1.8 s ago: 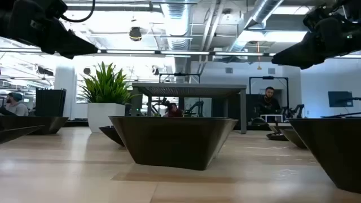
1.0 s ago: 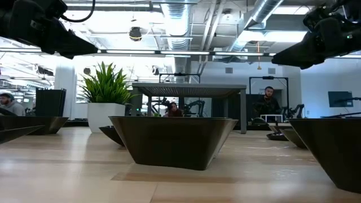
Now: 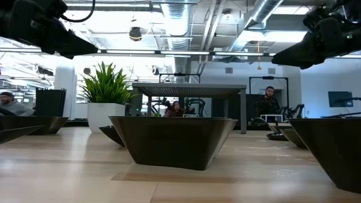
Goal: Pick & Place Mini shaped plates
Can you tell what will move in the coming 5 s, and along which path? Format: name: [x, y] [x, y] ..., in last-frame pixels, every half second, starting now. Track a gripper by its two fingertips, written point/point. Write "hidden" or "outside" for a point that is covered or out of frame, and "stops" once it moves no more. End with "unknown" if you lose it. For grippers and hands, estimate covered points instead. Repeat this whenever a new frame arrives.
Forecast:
robot's left gripper: [97, 51]/[94, 49] [97, 51]/[94, 49] [97, 51]/[94, 49] [97, 51]/[94, 49] [97, 51]/[94, 49] [98, 48]/[95, 48] [99, 43]/[96, 40] [106, 30]/[105, 27] [119, 26]/[118, 22] stops
robot's right gripper: [272, 59]/[271, 62] [272, 59]/[271, 62] [272, 59]/[271, 62] [272, 59]/[271, 62] [273, 62]/[270, 60] [271, 53]/[270, 59] [266, 42]/[267, 48] [257, 38]/[255, 44] [211, 51]/[210, 55] [172, 106]/[173, 104] [174, 130]/[173, 126]

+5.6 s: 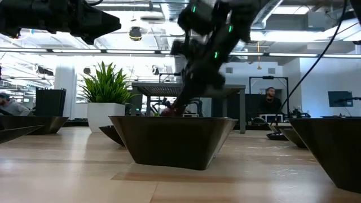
black square mini plate: hidden hidden hidden hidden [183, 110] [186, 96] [190, 83] [191, 78] stops
robot's left gripper: [121, 25]/[119, 21] [121, 26]/[119, 21] [121, 26]/[120, 22] [121, 26]/[120, 22] [121, 27]/[120, 22] [122, 23]/[120, 18] [122, 24]/[120, 18] [122, 24]/[120, 18] [122, 24]/[120, 18] outside [73, 59]/[67, 53]
robot's right gripper: [176, 104]/[176, 104] [183, 93]/[183, 93] [180, 133]/[179, 129] [181, 131]/[181, 131] [192, 84]/[192, 84] [194, 48]/[194, 48] [193, 81]/[193, 81] [191, 81]/[191, 81] [192, 81]/[191, 79] [216, 16]/[215, 17] [235, 24]/[231, 28]

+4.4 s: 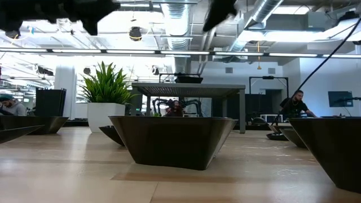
black square mini plate: [33, 125] [33, 125] [33, 125] [37, 123] [70, 82] [140, 21] [179, 32] [188, 61] [186, 72] [184, 79] [184, 79]
robot's left gripper: [120, 2]/outside [99, 42]/[91, 35] [22, 106]/[16, 106] [16, 125]/[10, 127] [50, 79]/[50, 78] outside [185, 35]/[186, 35] [185, 65]/[186, 65] [183, 67]/[184, 67] [193, 56]/[194, 55] [138, 16]/[133, 9]
robot's right gripper: [206, 31]/[205, 29] [232, 12]/[228, 16] [233, 24]/[230, 27] [233, 24]/[230, 28] [233, 24]/[230, 28] [233, 24]/[230, 28] [233, 24]/[230, 28] [233, 25]/[230, 29] [233, 25]/[230, 29] [232, 27]/[229, 30] [211, 39]/[209, 41]

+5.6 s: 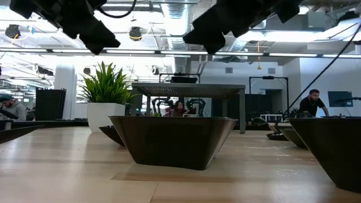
black square mini plate: [173, 141] [173, 141] [173, 141] [188, 139] [201, 127] [205, 60] [190, 45] [189, 59] [188, 68] [186, 73] [185, 75]
robot's left gripper: [119, 45]/[114, 39] [120, 44]/[116, 37] [120, 43]/[116, 36] [120, 43]/[116, 36] [120, 43]/[116, 36] [120, 43]/[116, 36] [122, 40]/[118, 32] [124, 35]/[120, 27] [126, 31]/[122, 24] [127, 29]/[123, 21] [128, 28]/[124, 20]
robot's right gripper: [195, 27]/[185, 40] [191, 38]/[171, 69] [205, 96]/[183, 118] [250, 143]/[220, 148] [218, 133]/[214, 134] [207, 40]/[207, 40] [177, 41]/[177, 41] [184, 62]/[184, 62] [183, 69]/[183, 69] [182, 73]/[182, 73] [181, 55]/[181, 54]

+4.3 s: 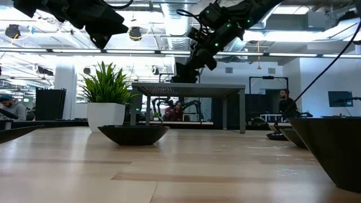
black square mini plate: [186, 72] [185, 74] [185, 76] stops
black square mini plate: [353, 152] [353, 152] [353, 152] [353, 152] [353, 152] [352, 152] [343, 149] [298, 124] [199, 54] [183, 56] [183, 66]
robot's left gripper: [127, 29]/[123, 21] [128, 28]/[124, 20] [130, 23]/[126, 14] [133, 13]/[129, 5] stops
robot's right gripper: [181, 72]/[181, 72] [182, 73]/[182, 71] [206, 15]/[205, 16] [256, 47]/[252, 51] [301, 38]/[282, 54] [330, 110]/[305, 120] [311, 127]/[302, 130] [271, 105]/[270, 106] [188, 39]/[188, 39] [190, 49]/[190, 49] [186, 67]/[186, 67]

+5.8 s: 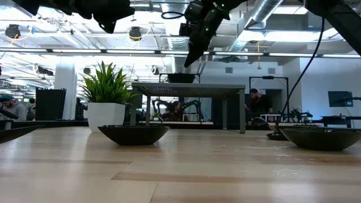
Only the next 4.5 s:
robot's left gripper: [134, 11]/[129, 4] [134, 9]/[130, 2] [134, 8]/[130, 1] [135, 7]/outside [135, 6]/outside [135, 6]/outside [135, 6]/outside [135, 6]/outside [135, 4]/outside [136, 2]/outside
robot's right gripper: [186, 66]/[186, 66] [193, 20]/[193, 22] [214, 27]/[212, 30] [225, 53]/[223, 57] [239, 75]/[236, 78] [244, 72]/[240, 76] [243, 73]/[240, 76] [239, 71]/[236, 75] [219, 61]/[216, 65] [195, 46]/[193, 50]

